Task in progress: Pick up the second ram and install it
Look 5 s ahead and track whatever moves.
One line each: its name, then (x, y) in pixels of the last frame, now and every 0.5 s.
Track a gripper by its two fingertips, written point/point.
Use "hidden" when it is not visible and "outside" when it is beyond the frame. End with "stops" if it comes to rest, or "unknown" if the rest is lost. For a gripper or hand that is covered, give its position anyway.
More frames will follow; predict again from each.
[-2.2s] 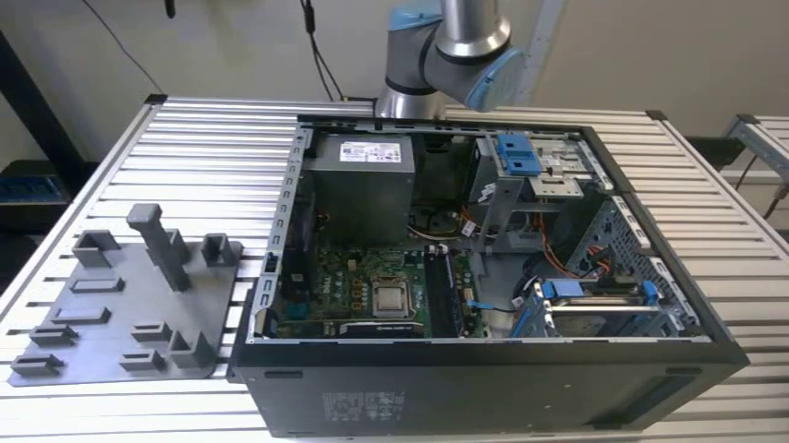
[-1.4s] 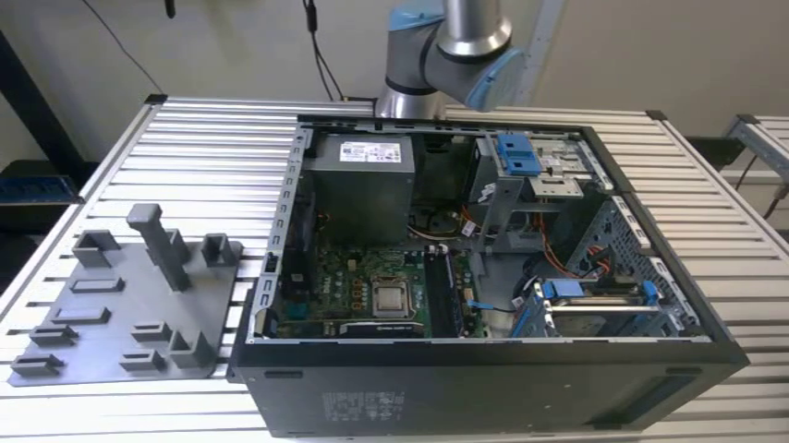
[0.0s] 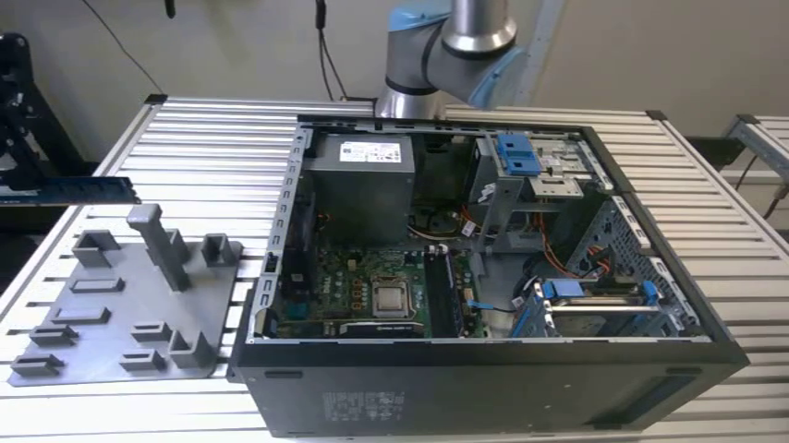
RAM stick: (38, 191) (61, 191) (84, 191) (105, 191) (125, 191) (144, 191) (161, 192) (180, 192) (198, 193) (215, 193) (232, 194)
gripper: (36, 190)/(34, 193) (61, 190)/(59, 193) (83, 190)/(81, 192) (102, 190)/(101, 192) (123, 189)/(122, 192) (141, 189)/(140, 192) (159, 189)/(158, 192) (177, 189)/(176, 192) (195, 189)/(194, 192) (213, 190)/(212, 192) (231, 190)/(230, 192)

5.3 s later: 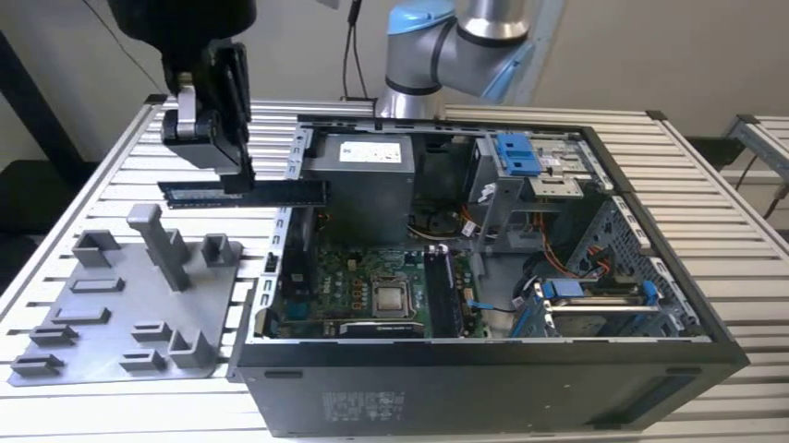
RAM stick: (243, 194) (263, 194) (279, 196) (295, 197) (309, 198) (330, 199) (350, 199) (358, 199) (364, 199) (378, 199) (393, 199)
gripper: (242, 190)/(241, 192) (260, 191)/(259, 193) (276, 192)/(276, 194) (291, 192)/(291, 194) (306, 192)/(306, 195) (325, 193)/(325, 195) (349, 193)/(349, 195) (355, 193)/(355, 195) (358, 193)/(358, 195) (371, 193)/(371, 195) (384, 193)/(384, 195)

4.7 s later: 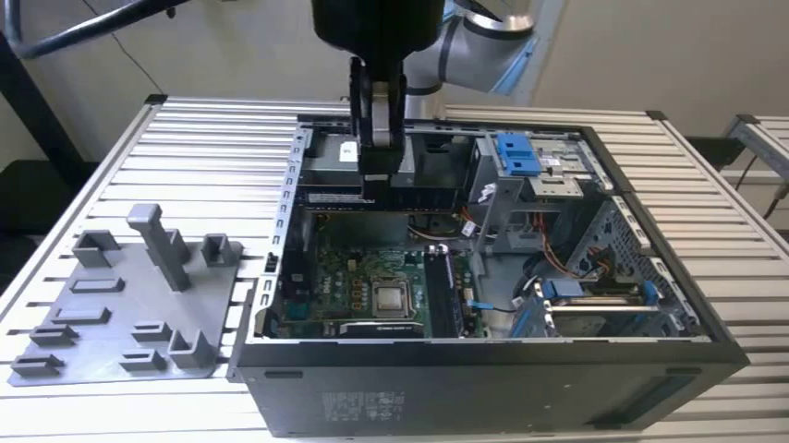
RAM stick: (383, 199) (399, 199) (415, 199) (435, 199) (455, 199) (472, 199) (485, 199) (492, 199) stops
gripper: (375, 193)/(375, 195) (391, 193)/(392, 195) (410, 192)/(410, 195) (429, 192)/(429, 194) (449, 192)/(450, 194) (467, 192)/(467, 194) (482, 191)/(482, 194) (488, 191)/(489, 194) stops

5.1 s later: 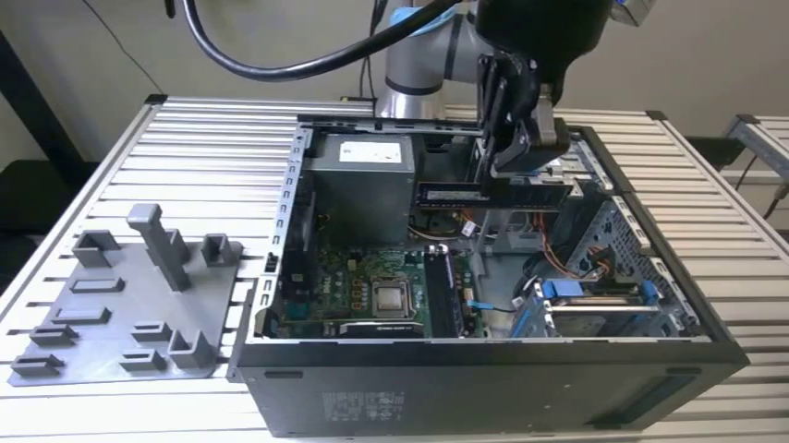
RAM stick: (494, 196) (495, 187) (496, 178) (491, 165) (487, 154) (487, 151) (487, 148) (483, 146) stops
gripper: (489, 188)/(490, 190) (492, 181)/(493, 183) (490, 170)/(491, 172) (485, 156)/(486, 158) (481, 145)/(482, 146) (480, 138)/(481, 140) (481, 138)/(481, 139) (479, 138)/(479, 140) (473, 138)/(474, 140) stops

